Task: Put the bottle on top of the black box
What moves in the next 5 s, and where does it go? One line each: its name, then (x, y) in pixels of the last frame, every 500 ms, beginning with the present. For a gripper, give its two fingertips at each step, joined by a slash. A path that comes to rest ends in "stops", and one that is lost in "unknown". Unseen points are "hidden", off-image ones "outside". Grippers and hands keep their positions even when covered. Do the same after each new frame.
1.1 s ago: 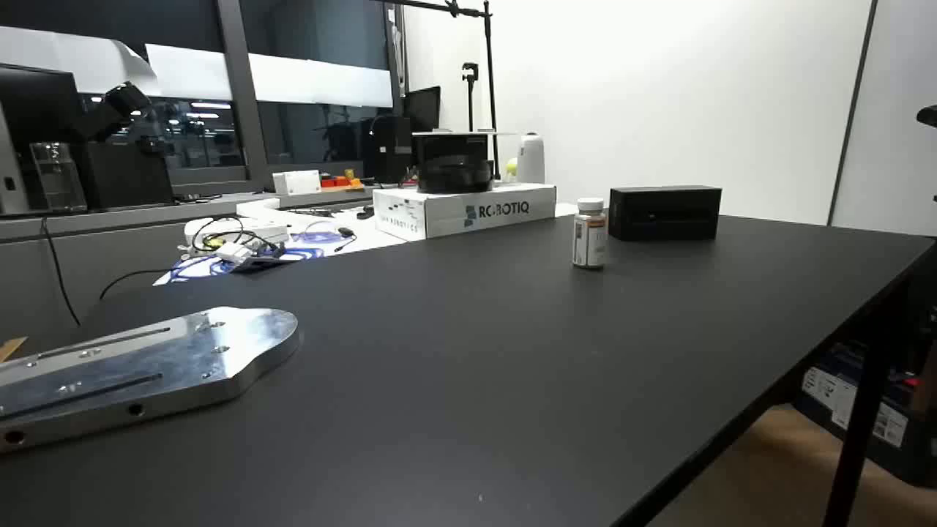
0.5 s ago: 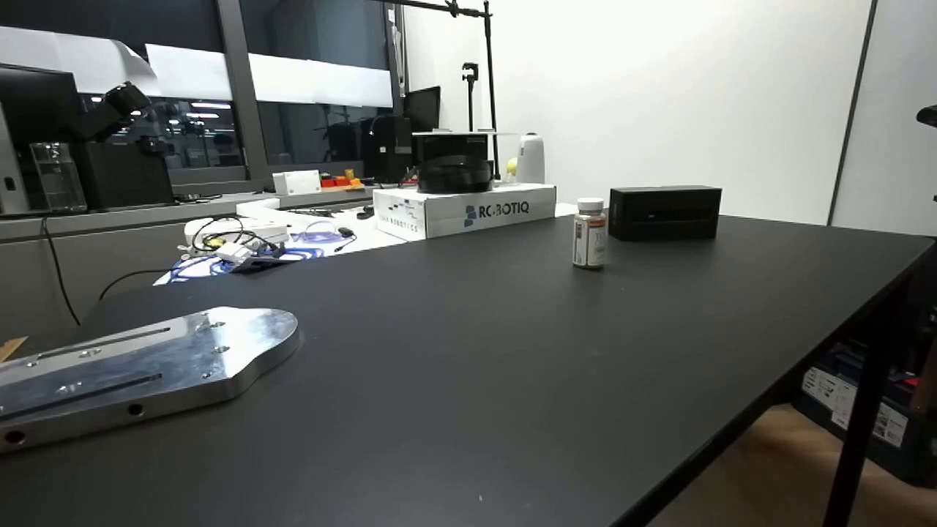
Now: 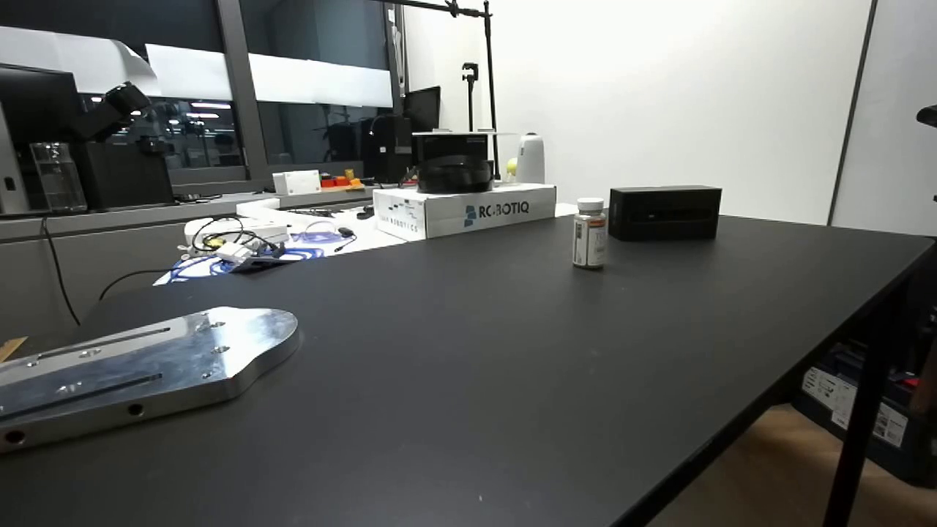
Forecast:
white pill bottle: (589, 234) (589, 234) (589, 234) (589, 234) (589, 234) (589, 234) (589, 234) (589, 234) (590, 234) (589, 214) (605, 163)
gripper: outside outside outside (665, 23)/(636, 15) (618, 94)/(589, 92) (609, 149)/(582, 152) (608, 180)/(583, 186) (613, 199)/(590, 208) (611, 213)/(589, 224) (603, 216)/(591, 222) (617, 147)/(602, 151)

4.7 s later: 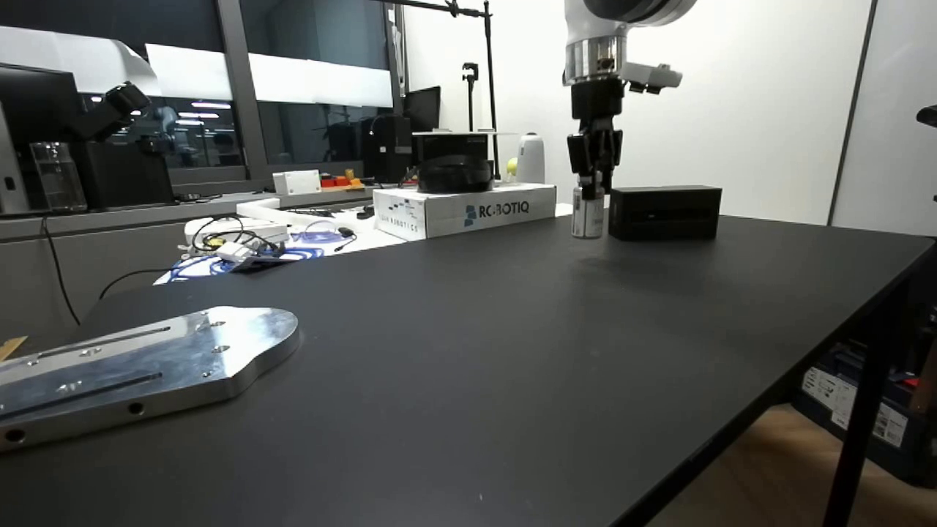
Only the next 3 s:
white pill bottle: (589, 203) (620, 132) (654, 124) (665, 145) (664, 152) (664, 158) (663, 162)
gripper: (603, 193)/(590, 198) (637, 119)/(621, 121) (671, 114)/(654, 117) (680, 135)/(663, 139) (679, 146)/(662, 151) (684, 125)/(654, 131) (694, 82)/(663, 86)

